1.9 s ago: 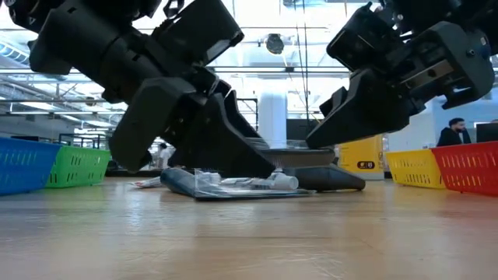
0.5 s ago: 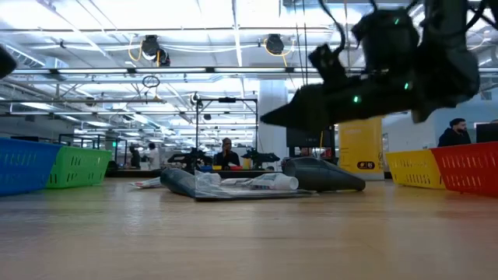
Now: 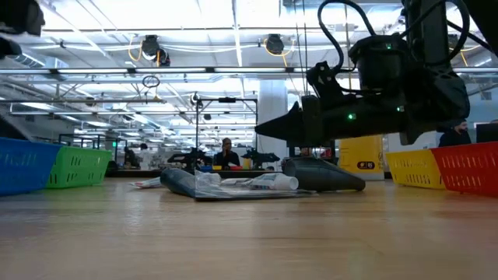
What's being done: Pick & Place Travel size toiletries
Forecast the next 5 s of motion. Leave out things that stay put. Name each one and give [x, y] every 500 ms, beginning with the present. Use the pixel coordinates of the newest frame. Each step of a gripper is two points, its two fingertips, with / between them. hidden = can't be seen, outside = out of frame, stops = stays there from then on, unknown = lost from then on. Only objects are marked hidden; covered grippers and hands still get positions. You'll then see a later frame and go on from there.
dark grey bottle: [321, 175] [321, 175] [321, 175] [321, 175] [321, 175] [321, 175] [321, 175] [321, 175] [321, 175] [324, 175] [332, 175]
robot's left gripper: outside outside [100, 81]/[104, 72] [175, 103]/[184, 98] [229, 127]/[236, 122] [248, 140]/[257, 137] [242, 144]/[253, 141] [243, 156]/[253, 153] [241, 167]/[252, 166] [238, 152]/[249, 150] [225, 123]/[237, 124]
robot's right gripper: [260, 130]/[265, 130] [260, 130]/[265, 132] [260, 131]/[265, 132] [258, 105]/[261, 109] [301, 82]/[300, 85] [299, 119]/[301, 129] [255, 123]/[257, 141] [263, 166]/[273, 168] [265, 167]/[274, 170] [268, 168]/[272, 169] [262, 182]/[267, 181]

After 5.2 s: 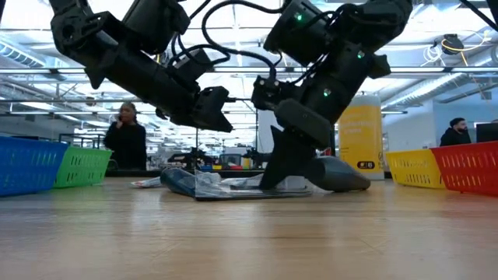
white toothpaste tube: [272, 184] [351, 167] [430, 150] [493, 136] hidden hidden hidden hidden hidden hidden hidden
robot's left gripper: [222, 127]/[233, 128] [215, 142]/[227, 143] [215, 147]/[226, 148] [215, 147]/[227, 148] [215, 147]/[227, 148] [215, 146]/[227, 147] [217, 144]/[229, 145] [208, 117]/[210, 117] [207, 113]/[194, 109] [206, 166]/[172, 172] [197, 188]/[179, 192]
robot's right gripper: [266, 186]/[270, 184] [263, 140]/[264, 141] [459, 80]/[458, 82] outside outside [367, 85]/[367, 91] [291, 97]/[293, 100] [287, 141]/[289, 140] [288, 145]/[290, 144] [289, 146]/[290, 145] [290, 149]/[291, 147]

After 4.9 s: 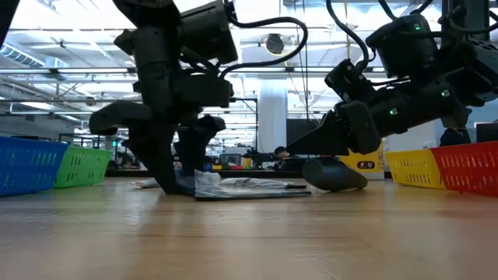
dark blue tube: [191, 183] [207, 159] [222, 141] [236, 127] [251, 113] [328, 106] [422, 101] [440, 128] hidden hidden hidden
robot's left gripper: [199, 187]/[177, 193] [194, 160]/[188, 162] [234, 149]/[231, 144] [250, 126]/[250, 116] [258, 117]/[257, 106] [265, 99]/[256, 71] [256, 106]/[266, 91] [253, 134]/[269, 126] [253, 135]/[269, 127] stops
robot's right gripper: [290, 149]/[291, 147] [290, 148]/[291, 147] [308, 107]/[301, 103] [287, 104]/[275, 84] [281, 101]/[278, 96] [318, 95]/[318, 94] [428, 68]/[428, 68] [447, 110]/[447, 110] [460, 134]/[463, 135] [423, 102]/[431, 106] [314, 71]/[310, 76]

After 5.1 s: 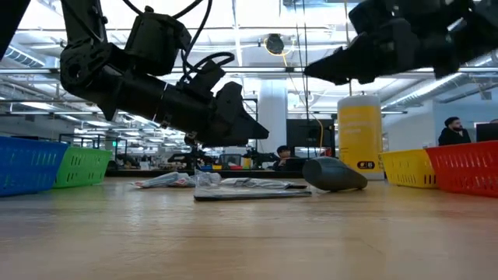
black comb in clear wrapper: [262, 184] [262, 184] [262, 184] [263, 184] [263, 184] [262, 184] [262, 184] [262, 184] [263, 182] [219, 141] [164, 90]
robot's left gripper: [251, 139]/[267, 131] [261, 147]/[274, 145] [256, 149]/[252, 147] [260, 173]/[255, 173] [252, 183]/[249, 184] [256, 155]/[256, 155] [235, 167]/[234, 167] [235, 184]/[232, 186] [234, 184]/[232, 185] [221, 171]/[219, 173] [166, 107]/[161, 109]
robot's right gripper: [307, 63]/[303, 67] [291, 82]/[288, 85] [290, 133]/[292, 133] [296, 155]/[298, 154] [303, 158]/[305, 158] stops

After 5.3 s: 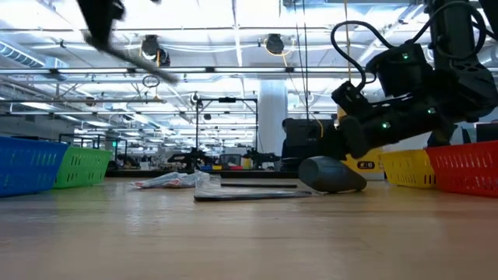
white and red toothpaste tube: [187, 180] [187, 180] [187, 180] [187, 180] [187, 180] [187, 180] [187, 180] [186, 180] [256, 125] [277, 100] [282, 85]
robot's left gripper: [96, 51]/[94, 44] outside outside outside [140, 84]/[159, 77] [212, 144]/[232, 138] [199, 189]/[220, 183] [203, 184]/[213, 181] [274, 120]/[280, 116] [302, 63]/[307, 58] [306, 54]/[310, 50]
robot's right gripper: [299, 153]/[303, 152] [292, 123]/[294, 127] [292, 122]/[294, 126] [292, 124]/[294, 127] [292, 123]/[294, 127] [292, 125]/[294, 129] [293, 128]/[295, 131] [293, 129]/[295, 132] [294, 127]/[294, 130] [284, 106]/[285, 114] [272, 79]/[277, 89]

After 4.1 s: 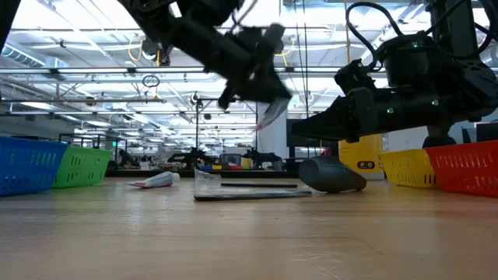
white and red toothpaste tube: [273, 111] [278, 97] [283, 83] [286, 73] [287, 71] [288, 68] [288, 69] [288, 74] [285, 92] [306, 86] [481, 84]
robot's left gripper: [288, 99]/[293, 94] [304, 61]/[308, 56] [306, 54]/[310, 50] [303, 46]/[308, 42] [300, 47]/[305, 43] [299, 45]/[304, 41] [299, 45]/[304, 42] [301, 44]/[309, 40] [255, 46]/[271, 41] [230, 112]/[243, 107] [239, 145]/[253, 142]
robot's right gripper: [294, 127]/[294, 130] [279, 95]/[280, 105] [274, 70]/[280, 81] [280, 67]/[284, 73] [279, 76]/[280, 78] [275, 83]/[283, 92] [279, 85]/[281, 87] [280, 93]/[280, 93] [281, 113]/[281, 113] [316, 102]/[316, 102] outside

